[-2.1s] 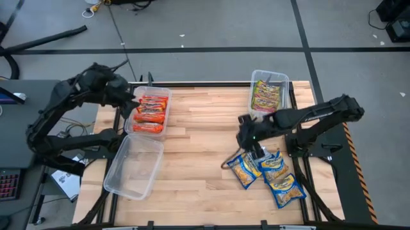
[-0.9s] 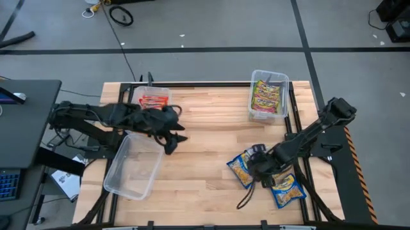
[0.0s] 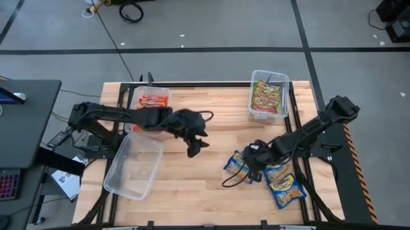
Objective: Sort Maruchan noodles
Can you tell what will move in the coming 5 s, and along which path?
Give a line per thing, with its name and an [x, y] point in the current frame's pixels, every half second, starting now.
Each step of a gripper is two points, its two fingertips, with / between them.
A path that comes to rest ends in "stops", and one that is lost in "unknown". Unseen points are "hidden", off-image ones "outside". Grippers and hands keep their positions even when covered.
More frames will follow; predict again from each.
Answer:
blue snack packet: [240, 167] [225, 145] [210, 145] [196, 145] [165, 148] [138, 153] [151, 152] [154, 138] [154, 132] hidden [156, 131]
clear plastic bin: [134, 166] [134, 166] [134, 166] [134, 166] [134, 166] [135, 167] [140, 167] [148, 155] [151, 149] [152, 146] [152, 145]
clear bin of orange packets: [149, 112] [149, 112] [149, 112] [149, 112] [149, 112] [149, 112] [149, 111] [149, 104] [149, 101] stops
robot's left gripper: [208, 136]/[209, 145] [216, 134]/[216, 144] [220, 134]/[219, 146] [213, 140]/[212, 142] [162, 154]/[161, 156] [134, 150]/[133, 153] [157, 155]/[157, 157] [162, 140]/[162, 143] [161, 134]/[161, 137] [162, 128]/[161, 136] [155, 130]/[156, 139]
robot's right gripper: [249, 165]/[249, 165] [231, 143]/[231, 142] [219, 140]/[219, 139] [218, 142]/[219, 138] [230, 132]/[232, 124] [226, 146]/[228, 139] [226, 149]/[228, 142] [227, 150]/[229, 143] [228, 153]/[230, 146] [231, 163]/[233, 155] [238, 166]/[240, 159]

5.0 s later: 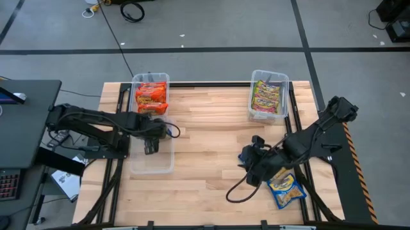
blue snack packet: [255, 157] [254, 156] [255, 156] [255, 156] [234, 164] [220, 162] [216, 152] [214, 149] [193, 139] [166, 135] [156, 136]
robot's left gripper: [155, 130]/[156, 139] [150, 137]/[152, 148] [162, 136]/[163, 147] [158, 134]/[161, 145] [166, 130]/[169, 142] [182, 133]/[185, 147] [210, 136]/[211, 151] [217, 138]/[217, 152] [198, 138]/[198, 140] [157, 131]/[158, 134] [162, 135]/[162, 137]
robot's right gripper: [238, 166]/[240, 159] [255, 176]/[255, 170] [255, 184]/[253, 175] [261, 173]/[258, 164] [248, 165]/[248, 165] [223, 153]/[223, 153] [219, 150]/[219, 150] [212, 148]/[212, 147] [215, 139]/[215, 134] [219, 135]/[220, 129] [218, 138]/[219, 133]

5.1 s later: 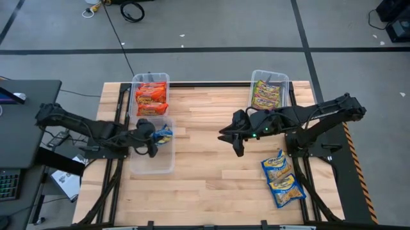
blue snack packet: [275, 167] [275, 167] [275, 167] [275, 167] [275, 167] [275, 167] [275, 167] [275, 167] [275, 168] [274, 168] [249, 163]
robot's left gripper: [163, 135]/[164, 136] [162, 132]/[164, 135] [157, 129]/[160, 137] [157, 131]/[160, 139] [158, 147]/[160, 152] [155, 148]/[156, 149] [151, 142]/[151, 142] [153, 146]/[156, 150] [152, 143]/[158, 152] [183, 135]/[187, 143] [218, 139]/[220, 151]
robot's right gripper: [218, 138]/[219, 133] [218, 141]/[220, 135] [218, 140]/[220, 135] [219, 139]/[220, 134] [220, 137]/[222, 132] [224, 147]/[224, 141] [243, 154]/[244, 147] [278, 165]/[279, 158] [277, 165]/[277, 155] [274, 163]/[274, 162] [248, 151]/[248, 151]

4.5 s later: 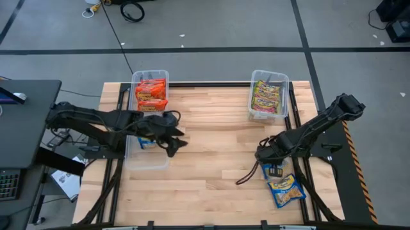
blue snack packet: [274, 168] [249, 163] [231, 161] [221, 160] [207, 151] [191, 146] [169, 145] [153, 144] [156, 144] [155, 148] [155, 149]
robot's left gripper: [183, 135]/[187, 143] [218, 139]/[220, 151] [229, 144]/[230, 157] [228, 153]/[228, 162] [223, 155]/[223, 156] [182, 142]/[182, 143] [143, 138]/[143, 139] [158, 144]/[158, 145] [159, 140]/[159, 143] [154, 140]/[155, 148] [162, 136]/[164, 144]
robot's right gripper: [274, 163]/[274, 162] [248, 151]/[248, 151] [235, 158]/[235, 158] [227, 157]/[227, 157] [227, 159]/[228, 155] [233, 153]/[234, 147] [233, 153]/[234, 148] [234, 155]/[235, 150] [233, 155]/[235, 150] [247, 166]/[247, 160] [270, 191]/[267, 179]

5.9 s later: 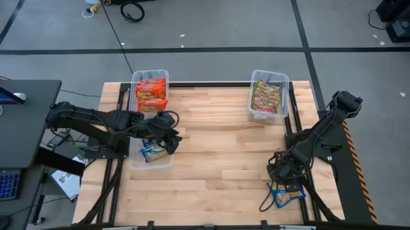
blue snack packet: [286, 190] [288, 190] [275, 182] [251, 165] [234, 153] [229, 149] [221, 138] [184, 137] [158, 148] [158, 156] [160, 157]
robot's left gripper: [179, 133]/[183, 138] [180, 139]/[184, 144] [194, 137]/[198, 141] [222, 140]/[225, 146] [227, 143]/[230, 150] [229, 144]/[232, 150] [227, 139]/[228, 143] [179, 131]/[180, 135] [150, 145]/[150, 149] [167, 160]/[167, 163] [162, 158]/[164, 166]
robot's right gripper: [285, 183]/[282, 174] [295, 185]/[291, 177] [280, 177]/[280, 177] [256, 153]/[256, 153] [237, 147]/[237, 147] [230, 140]/[230, 139] [227, 139]/[227, 135] [233, 116]/[235, 106] [235, 114]/[237, 105] [235, 107]/[238, 99] [235, 101]/[238, 93]

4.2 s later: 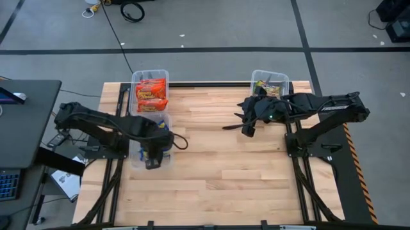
robot's left gripper: [158, 152]/[158, 155] [164, 160]/[164, 164] [162, 156]/[163, 166] [171, 150]/[171, 158] [188, 150]/[187, 157] [176, 139]/[172, 147] [157, 136]/[153, 144] [151, 138]/[147, 145] [146, 141]/[141, 148] [152, 144]/[148, 151] [158, 146]/[155, 152]
robot's right gripper: [235, 114]/[238, 106] [236, 101]/[240, 93] [237, 104]/[239, 96] [257, 110]/[258, 105] [269, 109]/[270, 108] [272, 128]/[271, 126] [278, 126]/[277, 123] [283, 124]/[281, 122] [271, 132]/[270, 130] [256, 136]/[255, 134] [254, 137]/[254, 135]

